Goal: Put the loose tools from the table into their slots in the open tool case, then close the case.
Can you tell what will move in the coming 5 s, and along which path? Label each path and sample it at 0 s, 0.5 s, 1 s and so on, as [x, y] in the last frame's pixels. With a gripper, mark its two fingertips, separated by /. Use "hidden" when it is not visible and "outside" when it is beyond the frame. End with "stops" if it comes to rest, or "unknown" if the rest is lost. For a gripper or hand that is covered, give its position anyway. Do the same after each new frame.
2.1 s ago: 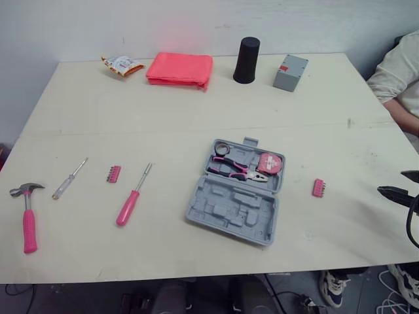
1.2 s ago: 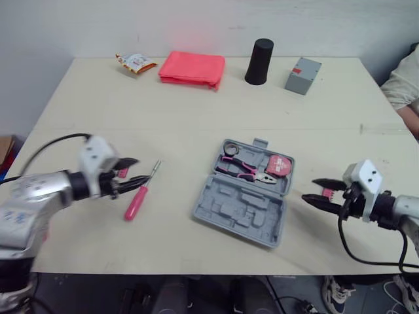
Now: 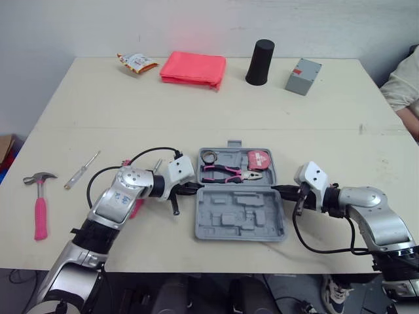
clear tester screwdriver: [81, 171] [82, 171] [86, 170] [82, 173] [83, 173] [86, 171] [90, 170] [171, 172] [221, 189] [236, 197] [237, 195]
pink-handled hammer: [41, 205] [41, 205] [45, 203] [41, 208] [39, 208] [39, 207] [39, 206] hidden [42, 202] [46, 200] [47, 200]
left gripper: [203, 186]/[200, 190] [159, 178]/[160, 181] [37, 226]/[54, 230] outside outside outside [83, 176]/[87, 180] [161, 171]/[163, 178] [211, 185]/[213, 194] [223, 192]/[224, 199] [225, 191]/[225, 197]
right gripper: [272, 187]/[274, 191] [310, 193]/[309, 197] [393, 197]/[374, 210] [417, 195]/[396, 210] [367, 177]/[352, 199] [303, 155]/[295, 186] [238, 133]/[238, 174] [265, 157]/[263, 193] [281, 178]/[278, 212] [284, 182]/[279, 214] [288, 183]/[282, 215]

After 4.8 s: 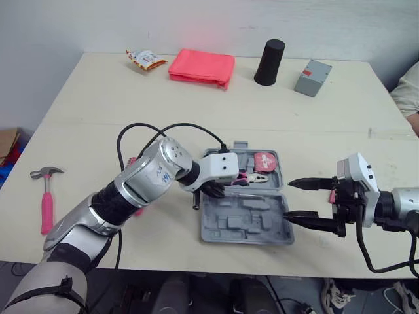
left gripper: [225, 190]/[225, 196] [225, 192]/[226, 199] [228, 192]/[228, 198] [232, 191]/[232, 195] [236, 195]/[236, 198] [237, 195]/[237, 199] [229, 187]/[228, 191] [184, 150]/[183, 155] [100, 172]/[102, 179] [17, 195]/[22, 203] [6, 192]/[35, 190]
right gripper: [287, 184]/[282, 215] [288, 182]/[282, 214] [288, 182]/[282, 213] [288, 182]/[282, 213] [289, 181]/[282, 211] [289, 182]/[283, 212] [294, 184]/[286, 214] [318, 182]/[308, 209] [357, 179]/[342, 202] [396, 175]/[376, 195] [340, 151]/[326, 179]

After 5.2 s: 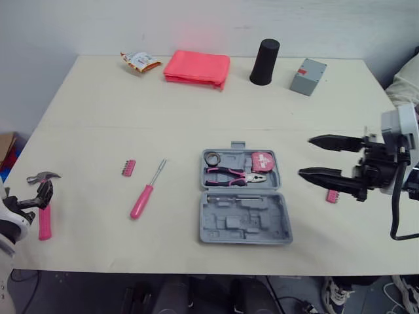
grey tool case: [244, 198] [247, 198] [246, 198] [246, 198] [246, 197] [249, 197] [251, 197] [253, 197] [254, 198] stops
clear tester screwdriver: [234, 199] [237, 199] [236, 199] [236, 199] [236, 198] [239, 198] [241, 198] [243, 198] [243, 199] stops
pink-handled hammer: [44, 205] [48, 200] [105, 186] [161, 172] [221, 194] [248, 210] [250, 209] [252, 210] stops
pink bit holder: [129, 168] [133, 166] hidden hidden [132, 165] [134, 164] [136, 165] [139, 164] [141, 164] [141, 165] [143, 167]
pink bit holder: [333, 194] [336, 198] [336, 196] [335, 195] [336, 195] [338, 196] [339, 197] [341, 199] [342, 200] [341, 202] [340, 204]
left gripper: [9, 188]/[50, 181] [34, 211]/[67, 205] [95, 192]/[116, 192] [156, 173]/[164, 180] [210, 189]/[212, 200] [234, 204]/[234, 214] [245, 189]/[250, 205] [255, 195]/[258, 205] [258, 206]/[257, 210] [258, 208]/[258, 212] [259, 210]/[259, 213]
right gripper: [308, 140]/[298, 172] [270, 145]/[271, 184] [275, 155]/[275, 193] [281, 166]/[279, 201] [295, 180]/[290, 215] [302, 184]/[295, 219] [301, 182]/[293, 216] [302, 181]/[294, 214] [303, 184]/[295, 215] [304, 188]/[295, 218] [306, 189]/[296, 219]

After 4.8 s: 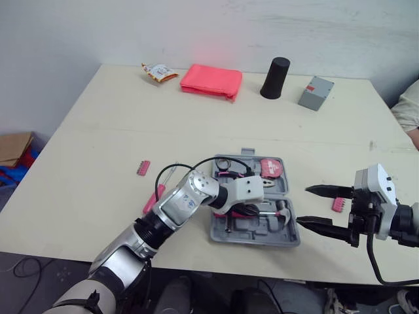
grey tool case: [253, 201] [254, 201] [251, 198] [249, 197] [247, 196] [244, 195] [247, 195] stops
clear tester screwdriver: [243, 203] [244, 202] [240, 200] [238, 199] [236, 198] [234, 196] [237, 197] stops
pink-handled hammer: [251, 213] [252, 213] [249, 211] [248, 210] [246, 209] [243, 209] [246, 209] stops
pink bit holder: [143, 167] [143, 167] hidden hidden [131, 166] [127, 168] [131, 166] [133, 165] [134, 166] [134, 166] [186, 190]
pink bit holder: [339, 204] [341, 203] [339, 197] [338, 196] [336, 194] [332, 191] [334, 194] [336, 196] [336, 196] [334, 194] hidden
left gripper: [259, 210]/[258, 213] [261, 210]/[260, 213] [193, 161]/[195, 166] [97, 178]/[112, 187] [1, 194]/[28, 209] [66, 176]/[95, 185] [101, 173]/[129, 177] [113, 169]/[141, 171] [128, 167]/[142, 169] [127, 168]/[138, 172] [179, 186]/[184, 196]
right gripper: [304, 189]/[295, 220] [308, 188]/[297, 218] [328, 183]/[317, 212] [373, 188]/[361, 210] [418, 193]/[405, 209] [322, 158]/[308, 185] [251, 142]/[243, 179] [236, 141]/[230, 179] [236, 143]/[231, 181] [246, 149]/[241, 184] [255, 167]/[249, 203]

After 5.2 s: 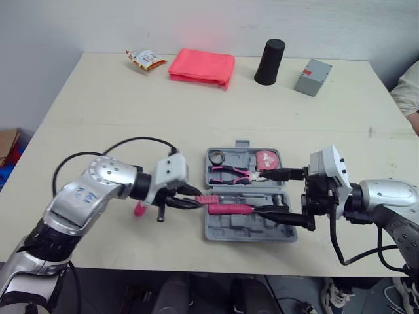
pink bit holder: [207, 199] [216, 222] [219, 220] [221, 218] [221, 219] [222, 220] [222, 221] [221, 221] [221, 221] [220, 220] [217, 220]
left gripper: [200, 193]/[203, 205] [208, 217]/[211, 228] [212, 204]/[217, 228] [215, 199]/[220, 228] [217, 206]/[219, 225] [218, 212]/[219, 223] [194, 207]/[196, 216] [129, 183]/[138, 205] [71, 178]/[88, 201] [120, 147]/[132, 175] [210, 124]/[211, 167]
right gripper: [259, 175]/[253, 211] [261, 182]/[256, 218] [261, 185]/[258, 222] [262, 187]/[258, 224] [261, 188]/[257, 224] [260, 188]/[256, 224] [281, 189]/[275, 223] [335, 190]/[324, 220] [385, 198]/[365, 221] [354, 192]/[325, 209] [343, 190]/[310, 192]

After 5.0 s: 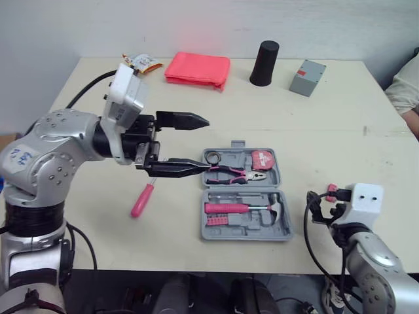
pink bit holder: [332, 192] [329, 192] [328, 192] [328, 192] [329, 192] [328, 191] [311, 195] [269, 204] [255, 214] [247, 219] [247, 221]
left gripper: [210, 124]/[211, 167] [233, 131]/[234, 175] [235, 132]/[236, 175] [236, 133]/[236, 177] [238, 134]/[238, 180] [238, 134]/[238, 180] [229, 148]/[228, 192] [209, 181]/[205, 223] [206, 198]/[204, 242] [209, 195]/[209, 238] [209, 193]/[209, 235]
right gripper: [343, 190]/[310, 192] [338, 194]/[310, 196] [336, 192]/[312, 194] [335, 192]/[316, 194] [336, 194]/[320, 196] [334, 194]/[321, 195] [317, 196]/[308, 199] [275, 199]/[274, 211] [259, 206]/[261, 220] [248, 211]/[251, 226] [247, 200]/[255, 226]

